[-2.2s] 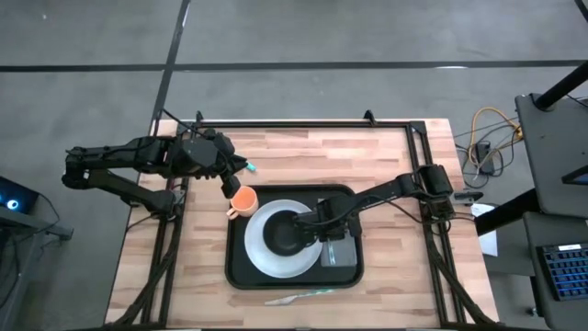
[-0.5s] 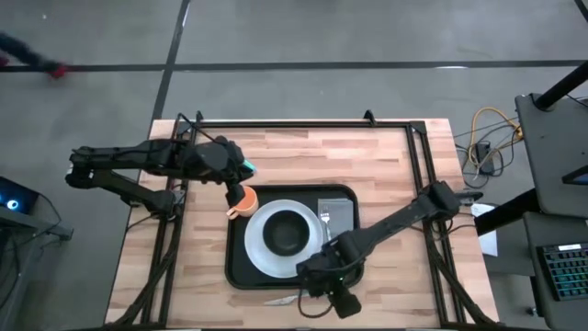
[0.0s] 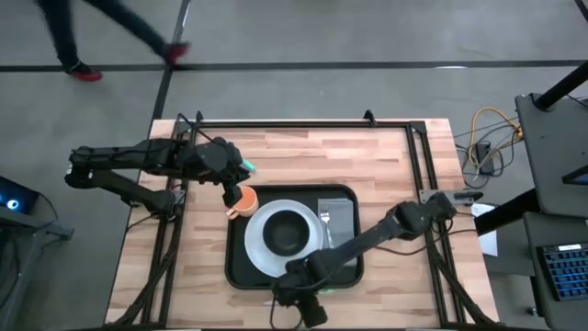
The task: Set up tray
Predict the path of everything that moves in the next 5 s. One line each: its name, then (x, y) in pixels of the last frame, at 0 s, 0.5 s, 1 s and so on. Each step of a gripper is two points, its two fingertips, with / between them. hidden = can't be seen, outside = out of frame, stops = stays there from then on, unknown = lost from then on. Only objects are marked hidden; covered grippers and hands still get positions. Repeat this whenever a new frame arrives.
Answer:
table knife with teal handle: (300, 297) (300, 297) (300, 290) (303, 258) (305, 225) (311, 207) (321, 214) (332, 220) (334, 226) stops
robot's left gripper: (250, 173)/(250, 175) (245, 170)/(246, 173) (243, 171)/(244, 173) (243, 171)/(244, 174) (243, 171)/(244, 173) (243, 171)/(243, 174) (236, 174)/(237, 176) stops
robot's right gripper: (302, 308)/(300, 300) (301, 300)/(299, 291) (303, 300)/(301, 292) (300, 301)/(300, 300) (303, 251)/(303, 251) (320, 207)/(320, 207) (327, 210)/(327, 210) (332, 219)/(332, 219) (333, 227)/(333, 227) (335, 229)/(335, 229) (334, 228)/(340, 228)

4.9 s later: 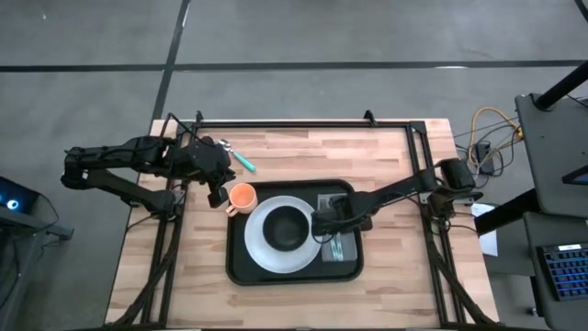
spoon with green handle: (236, 155) (236, 155) (236, 155) (236, 155) (236, 155) (236, 155) (236, 155) (236, 155) (238, 156) (243, 152) (251, 150)
robot's left gripper: (235, 174)/(236, 176) (232, 153)/(233, 155) (249, 128)/(252, 128) (249, 124)/(250, 124) (253, 142)/(255, 141) (244, 148)/(250, 141) (235, 154)/(242, 147) (242, 161)/(249, 155) (240, 165)/(247, 160) (244, 163)/(246, 162) (255, 143)/(258, 142)
robot's right gripper: (333, 230)/(338, 229) (326, 209)/(333, 207) (316, 197)/(321, 194) (317, 189)/(323, 183) (318, 186)/(322, 178) (321, 186)/(324, 179) (321, 190)/(324, 185) (321, 190)/(323, 185) (321, 190)/(323, 186) (321, 190)/(323, 186) (326, 184)/(327, 180)

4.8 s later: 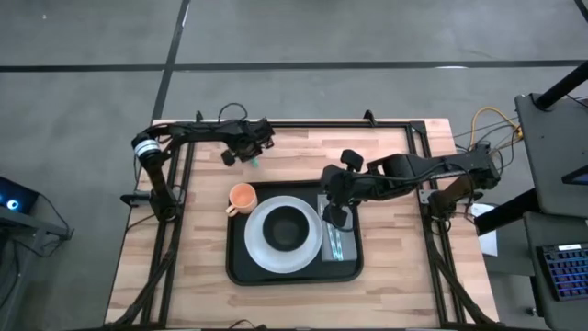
spoon with green handle: (247, 148) (257, 153) (267, 158) (277, 163) (282, 175) (319, 182) (335, 196) (343, 211) (352, 227) (346, 228) (341, 230)
robot's left gripper: (251, 154)/(254, 153) (261, 141)/(264, 141) (270, 162)/(273, 163) (272, 173)/(275, 175) (279, 185)/(282, 188) (279, 188)/(285, 194) (252, 174)/(265, 188) (243, 167)/(256, 181) (244, 168)/(256, 182) (246, 172)/(258, 186) (248, 175)/(259, 190)
robot's right gripper: (322, 189)/(323, 186) (346, 166)/(349, 159) (317, 170)/(324, 160) (286, 170)/(294, 159) (277, 175)/(285, 163) (303, 177)/(303, 177) (350, 219)/(350, 219) (355, 228)/(355, 228) (348, 223)/(348, 223) (339, 228)/(339, 228) (337, 227)/(338, 227)

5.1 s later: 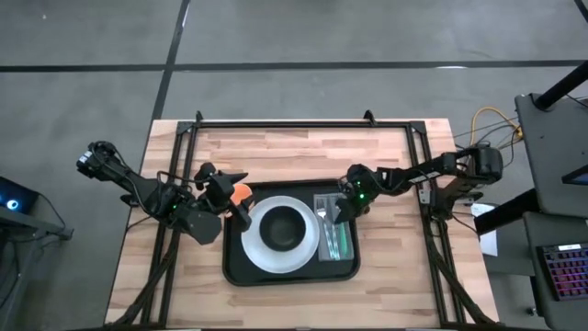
robot's left gripper: (248, 175)/(259, 190) (249, 177)/(259, 191) (249, 177)/(259, 191) (249, 177)/(260, 191) (249, 176)/(259, 190) (249, 177)/(260, 192) (249, 177)/(259, 192) (214, 171)/(222, 185) (209, 175)/(213, 191) (209, 176)/(210, 190) (211, 184)/(209, 199)
robot's right gripper: (335, 225)/(337, 224) (339, 226)/(342, 226) (341, 227)/(341, 227) (346, 232)/(346, 232) (340, 246)/(340, 246) (339, 246)/(339, 246) (335, 237)/(335, 237) (355, 234)/(355, 233) (373, 225)/(373, 225) (379, 215)/(379, 215) (381, 216)/(382, 215)

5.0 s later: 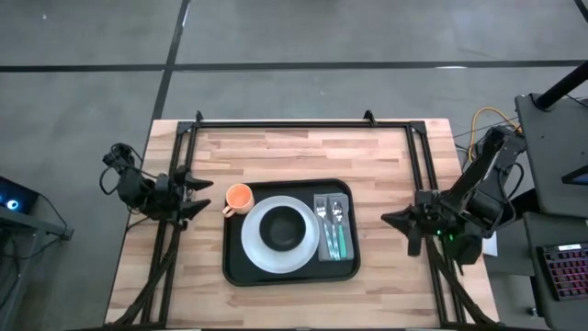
robot's left gripper: (211, 184)/(209, 199) (213, 186)/(211, 201) (216, 189)/(215, 205) (221, 195)/(221, 212) (226, 202)/(227, 219) (230, 206)/(231, 223) stops
robot's right gripper: (381, 216)/(382, 215) (388, 215)/(388, 215) (418, 257)/(418, 256) (420, 285)/(420, 285) (418, 282)/(418, 282) (422, 275)/(421, 274) (427, 264)/(427, 264) (431, 256)/(431, 256) stops

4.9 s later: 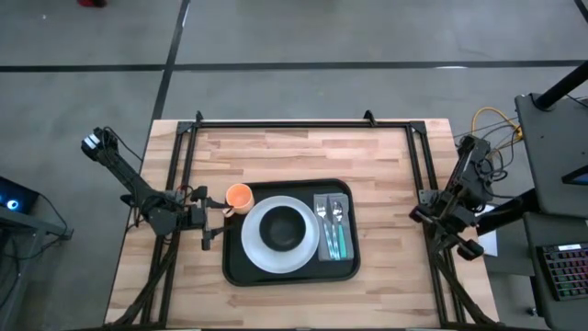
robot's left gripper: (232, 209)/(232, 225) (232, 209)/(232, 225) (232, 209)/(232, 225) (232, 209)/(232, 225) (232, 209)/(232, 225) (229, 204)/(230, 221) (227, 191)/(230, 207) stops
robot's right gripper: (431, 256)/(431, 256) (422, 262)/(422, 262) (419, 264)/(419, 264) stops

